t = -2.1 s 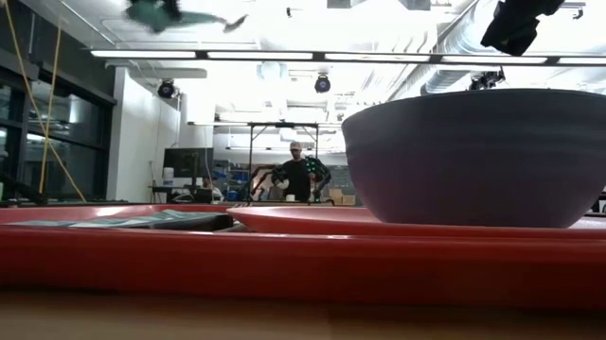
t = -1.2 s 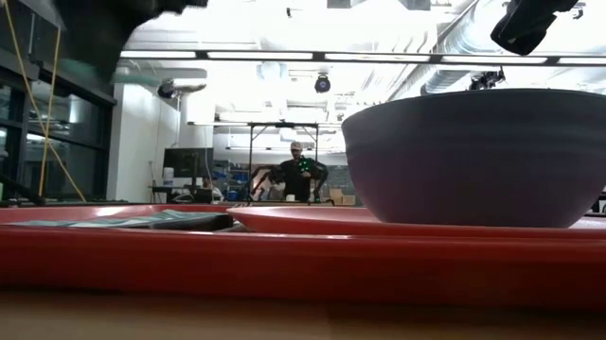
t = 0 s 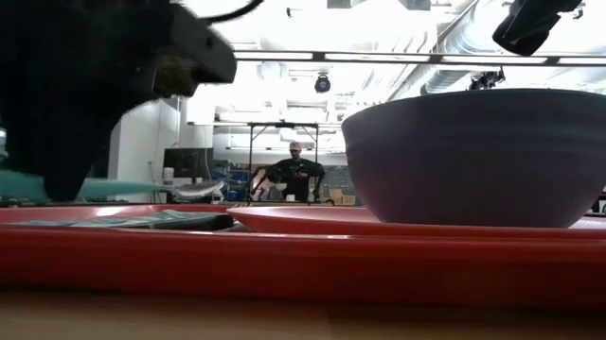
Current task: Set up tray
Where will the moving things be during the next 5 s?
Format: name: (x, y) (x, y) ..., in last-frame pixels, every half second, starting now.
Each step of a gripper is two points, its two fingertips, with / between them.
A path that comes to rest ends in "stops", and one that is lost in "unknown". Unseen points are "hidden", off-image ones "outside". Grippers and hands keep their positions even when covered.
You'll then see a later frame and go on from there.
teal-handled spoon: (106, 188) (114, 189) (122, 189) (126, 195) (123, 208) (122, 217) stops
robot's left gripper: (48, 187)/(61, 190) (47, 218)/(62, 221) (78, 208)/(93, 212) (78, 191)/(91, 195) (72, 202)/(86, 206) (74, 226)/(89, 229) (65, 222)/(119, 235) (96, 150)/(128, 160) (232, 139)/(233, 139) (279, 154)/(281, 154) (287, 156)/(287, 156)
robot's right gripper: (509, 33)/(509, 33) (510, 34)/(510, 34) (513, 36)/(513, 36) (515, 35)/(515, 35) (519, 31)/(519, 31) (522, 33)/(522, 33) (522, 33)/(522, 33) (522, 34)/(522, 34) (518, 33)/(518, 33) (517, 34)/(517, 34) (512, 41)/(512, 41)

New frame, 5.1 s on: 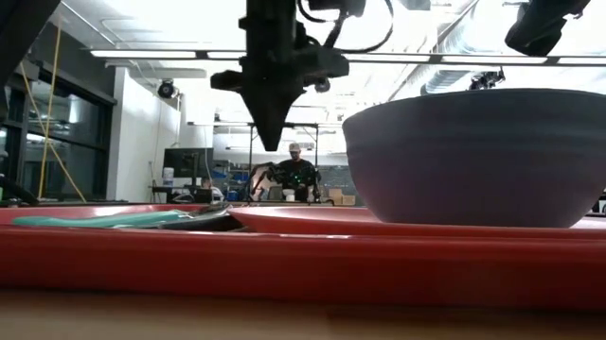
black-handled utensil: (182, 223) (182, 223) (182, 223) (182, 223) (180, 223) (174, 223) (169, 222) stops
green patterned napkin: (134, 222) (134, 222) (134, 222) (134, 222) (133, 224) (126, 226) (120, 225) stops
robot's left gripper: (272, 149)/(272, 149) (205, 118)/(205, 118) (199, 163)/(199, 163) (179, 198)/(179, 198) (177, 216)/(177, 216) (165, 219)/(165, 219) (161, 219)/(161, 219) (176, 218)/(176, 218) (180, 214)/(189, 212) (229, 154)/(232, 152) (268, 78)/(271, 76)
robot's right gripper: (512, 42)/(512, 42) (512, 43)/(512, 43) (500, 38)/(500, 38) (489, 41)/(489, 41) (485, 41)/(485, 41) (486, 41)/(486, 41) (486, 41)/(486, 41) (486, 41)/(486, 41) (486, 41)/(486, 41) (486, 41)/(486, 41) (497, 28)/(497, 28)

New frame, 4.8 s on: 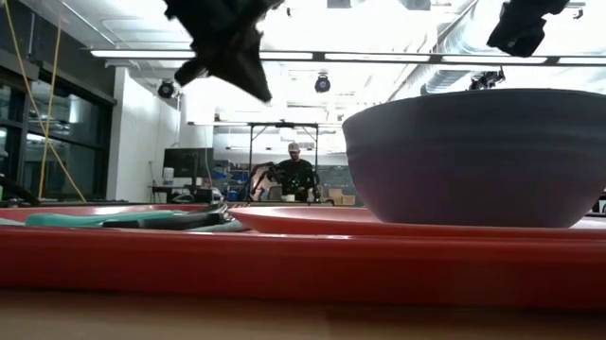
robot's left gripper: (267, 100)/(270, 97) (198, 111)/(198, 110) (126, 160)/(126, 159) (67, 198)/(67, 198) (23, 202)/(23, 202) (35, 203)/(35, 203) (36, 223)/(36, 223) (40, 223)/(40, 223) (49, 204)/(49, 204) (51, 207)/(51, 207) (58, 213)/(58, 213)
robot's right gripper: (489, 41)/(489, 41) (508, 20)/(508, 20) (501, 28)/(501, 28) (502, 23)/(502, 23) stops

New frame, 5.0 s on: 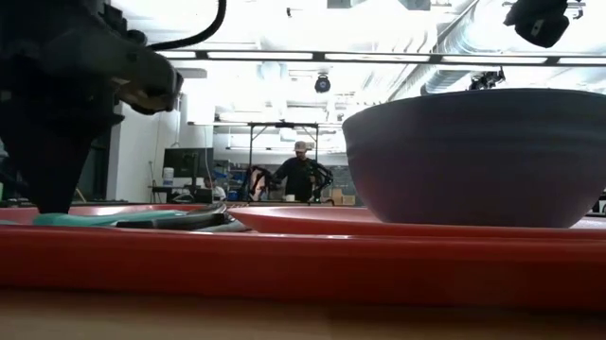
robot's left gripper: (58, 213)/(58, 213) (79, 219)/(79, 219) (150, 183)/(153, 183) (200, 70)/(204, 68) (240, 60)/(242, 58) (340, 38)/(340, 36) (249, 33)/(249, 31) (195, 47)/(195, 46) (181, 64)/(181, 63) (180, 82)/(180, 81) (171, 131)/(170, 132)
robot's right gripper: (505, 20)/(505, 20) (505, 20)/(505, 20) (511, 12)/(511, 12) outside outside outside outside outside outside (485, 7)/(485, 7) (468, 78)/(468, 78)

